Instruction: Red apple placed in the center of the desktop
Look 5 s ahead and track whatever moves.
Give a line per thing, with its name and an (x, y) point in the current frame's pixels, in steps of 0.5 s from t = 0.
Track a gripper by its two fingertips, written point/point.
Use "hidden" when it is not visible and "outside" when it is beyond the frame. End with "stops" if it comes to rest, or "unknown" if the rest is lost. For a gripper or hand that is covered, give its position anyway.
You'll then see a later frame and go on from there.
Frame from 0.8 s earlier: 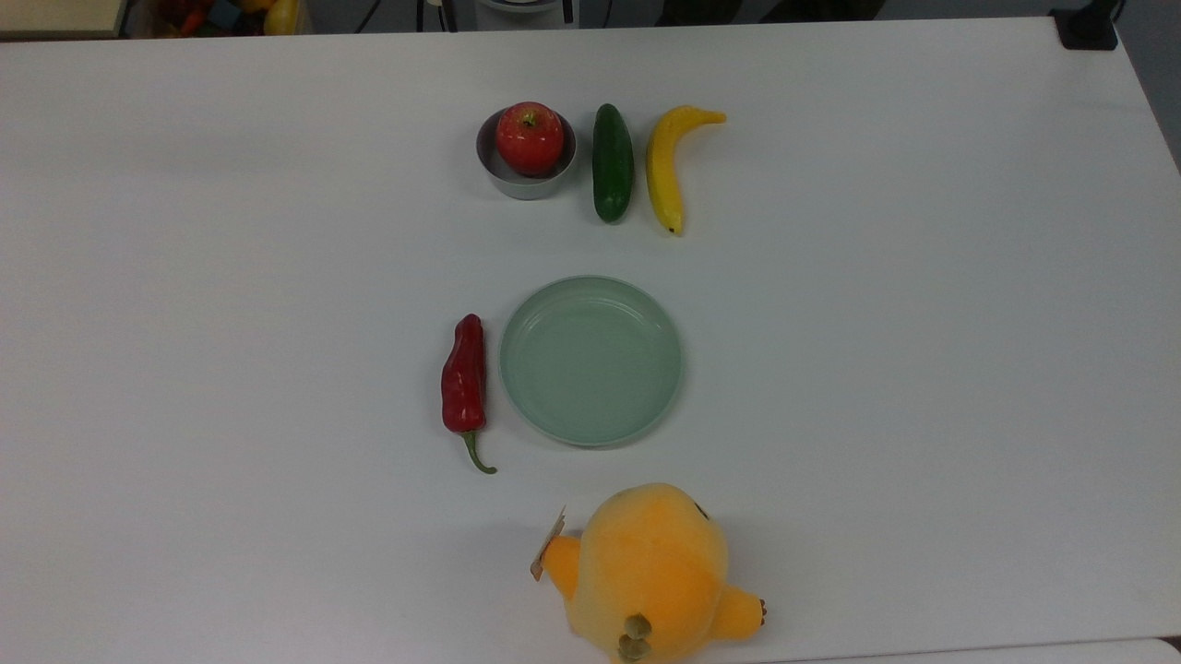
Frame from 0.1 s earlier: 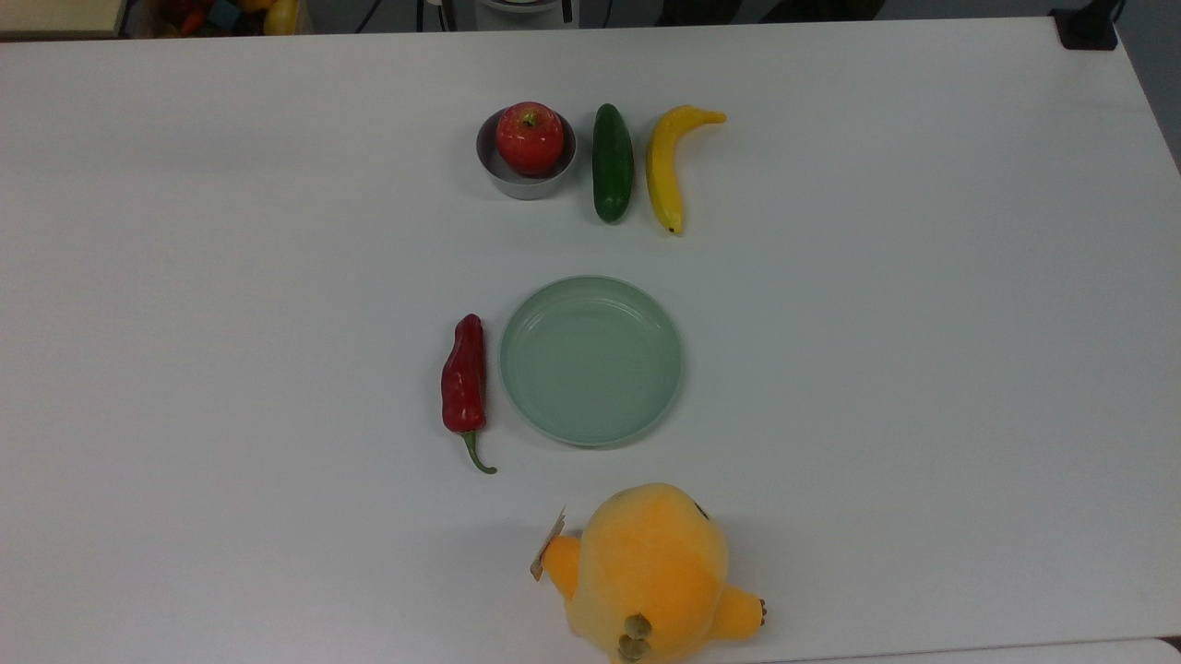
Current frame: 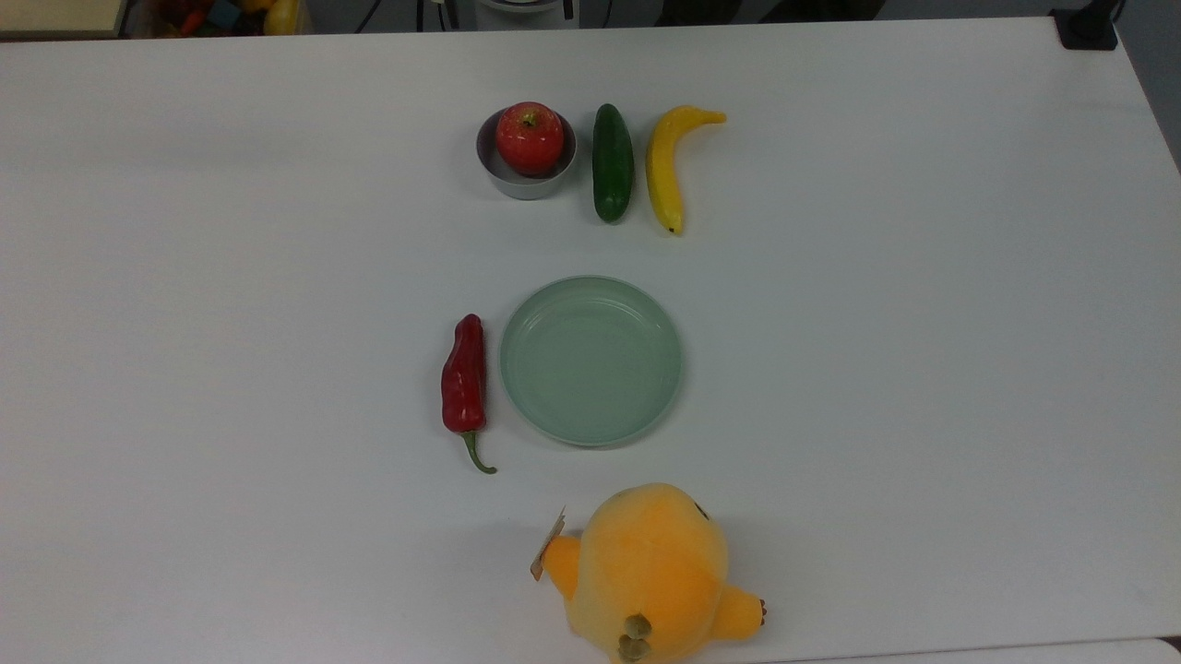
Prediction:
red apple: (530, 140) (530, 140) (530, 140) (530, 140) (530, 140) (530, 140) (530, 140) (530, 140) (519, 106) (520, 40) (502, 39)
gripper: (459, 22)/(561, 12) (473, 14)/outside (496, 44)/(576, 26) (497, 93)/(570, 76) (491, 126)/(562, 110) (492, 136)/(563, 120) (498, 135)/(557, 122) (499, 136)/(554, 121) (484, 104)/(545, 91) (477, 24)/(550, 9) (466, 11)/outside

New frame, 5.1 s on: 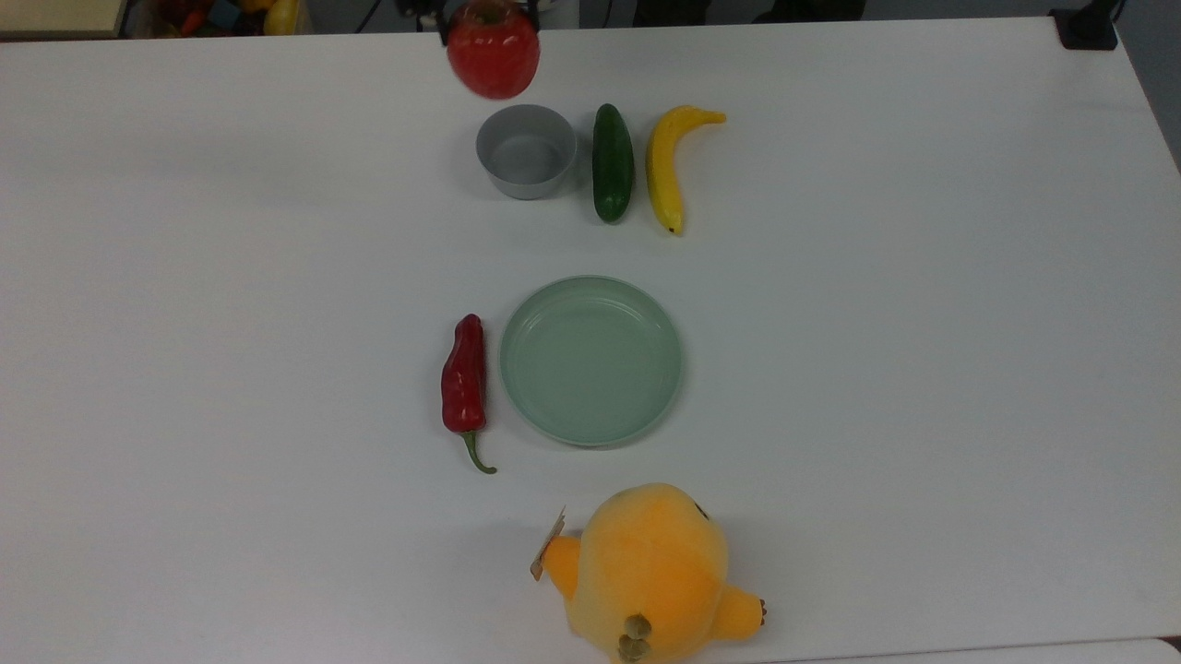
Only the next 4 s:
red apple: (493, 50) (444, 137) (420, 201) (385, 266) (365, 284) stops
gripper: (449, 40)/(527, 28) (404, 129)/(476, 123) (382, 189)/(452, 186) (350, 259)/(414, 253) (331, 278)/(394, 271) (305, 266)/(388, 260) (301, 127)/(398, 136) outside outside

